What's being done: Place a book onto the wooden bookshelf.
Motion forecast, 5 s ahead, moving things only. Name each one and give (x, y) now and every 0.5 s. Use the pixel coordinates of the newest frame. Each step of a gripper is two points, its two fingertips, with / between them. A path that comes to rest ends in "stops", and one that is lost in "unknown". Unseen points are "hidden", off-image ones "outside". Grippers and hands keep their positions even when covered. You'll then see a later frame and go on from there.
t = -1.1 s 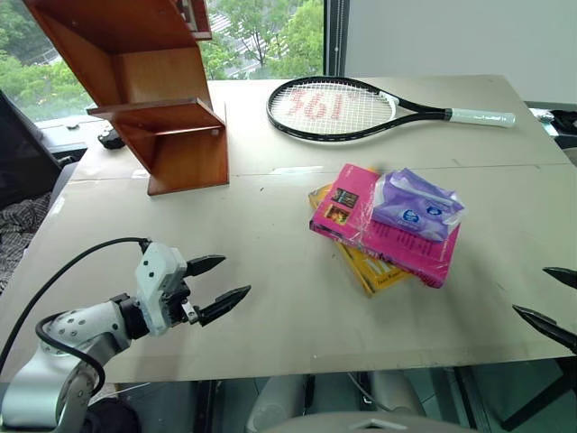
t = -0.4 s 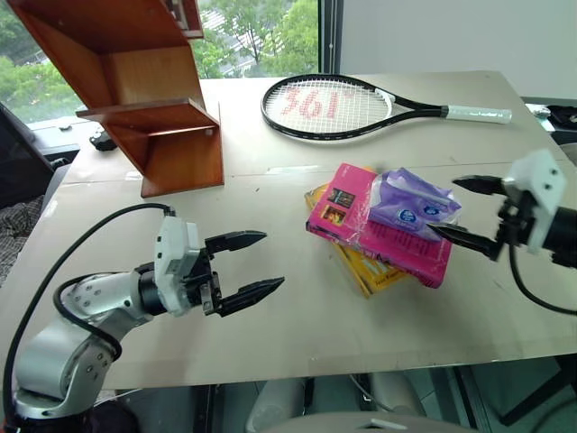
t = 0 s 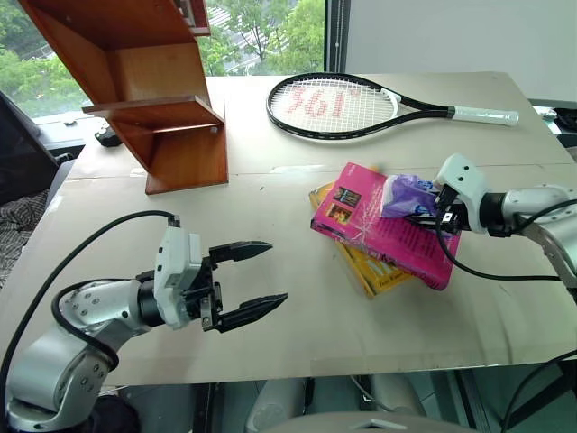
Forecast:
purple tissue pack: (417, 198) (502, 177) (506, 217) (506, 222) (506, 222) (506, 222) (506, 222) (508, 223) (515, 227) stops
pink book: (386, 224) (386, 224) (386, 224) (386, 224) (379, 221) (364, 218) (350, 216) (352, 217) (358, 215) (343, 177) (288, 58)
left gripper: (273, 245)/(288, 294) (288, 232)/(305, 282) (297, 239)/(315, 289) (279, 252)/(298, 300) (263, 257)/(285, 301) (264, 260)/(287, 293) (266, 262)/(289, 283) (310, 228)/(314, 236) (329, 208)/(325, 231) (309, 184)/(306, 191) (267, 74)/(258, 71)
right gripper: (412, 193)/(404, 216) (488, 173)/(483, 185) (491, 213)/(477, 240) (475, 235)/(472, 240) (446, 229)/(444, 237) (459, 228)/(448, 246) (479, 226)/(457, 258) (471, 237)/(451, 288) (470, 237)/(448, 286) (462, 224)/(439, 273) (451, 182)/(427, 231)

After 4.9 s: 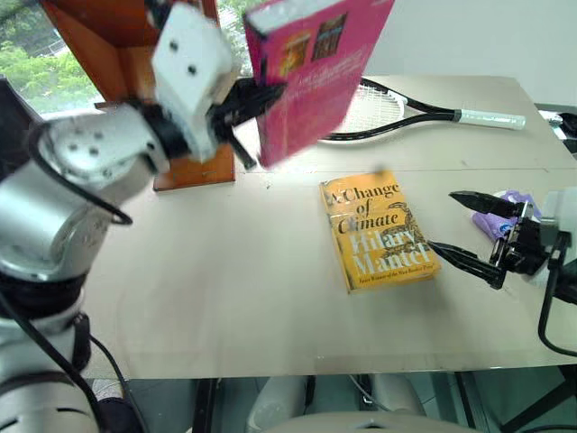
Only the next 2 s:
purple tissue pack: (515, 227) (508, 220) (501, 215) (501, 219) (501, 222)
pink book: (316, 63) (176, 38) (147, 70) (145, 84) (144, 92)
yellow book: (378, 229) (368, 226) stops
left gripper: (286, 85)/(276, 78) (190, 29)/(185, 47) (160, 54)/(158, 75) (211, 131)/(225, 161) (247, 178)/(273, 208)
right gripper: (449, 194)/(426, 242) (459, 133)/(433, 186) (457, 133)/(428, 187) (475, 115)/(445, 170) (487, 103)/(457, 158)

